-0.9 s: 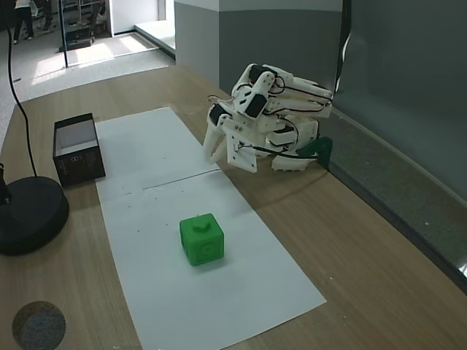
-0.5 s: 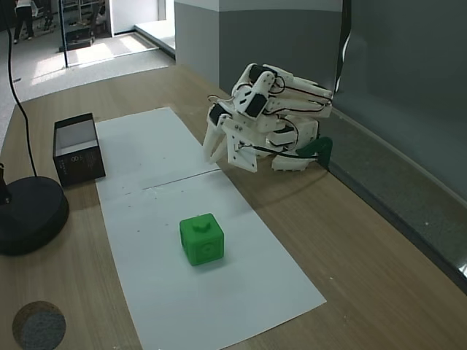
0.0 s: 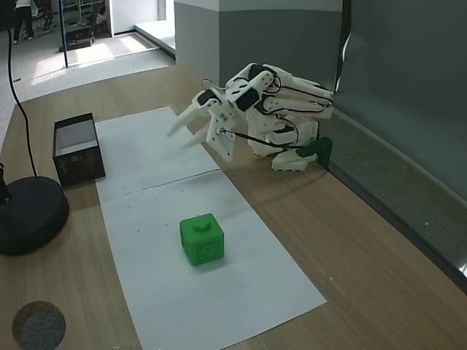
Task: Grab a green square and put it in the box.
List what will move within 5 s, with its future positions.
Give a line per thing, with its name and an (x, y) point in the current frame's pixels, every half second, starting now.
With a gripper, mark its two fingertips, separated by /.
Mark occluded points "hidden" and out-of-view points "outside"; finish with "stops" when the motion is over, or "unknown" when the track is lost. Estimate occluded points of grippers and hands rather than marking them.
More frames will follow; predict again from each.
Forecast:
green cube block: (202, 239) (202, 239) (202, 239) (202, 239) (202, 239) (203, 237) (162, 182) (93, 90) (82, 92) (77, 112) (81, 142)
gripper: (181, 149)/(171, 140) (201, 138)/(176, 118) (210, 180)/(181, 198) (218, 205)/(190, 242) (218, 220)/(193, 263) (217, 221)/(200, 251) (214, 218)/(198, 243) (109, 95)/(81, 88) (92, 96)/(70, 87) (85, 117)/(64, 107) (91, 119)/(68, 108)

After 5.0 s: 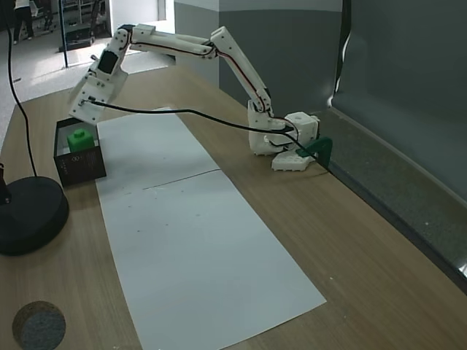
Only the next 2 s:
gripper: (91, 119)/(68, 108) (129, 68)/(129, 68) (213, 61)/(213, 61) (193, 111)/(193, 111) (199, 161)/(199, 161)

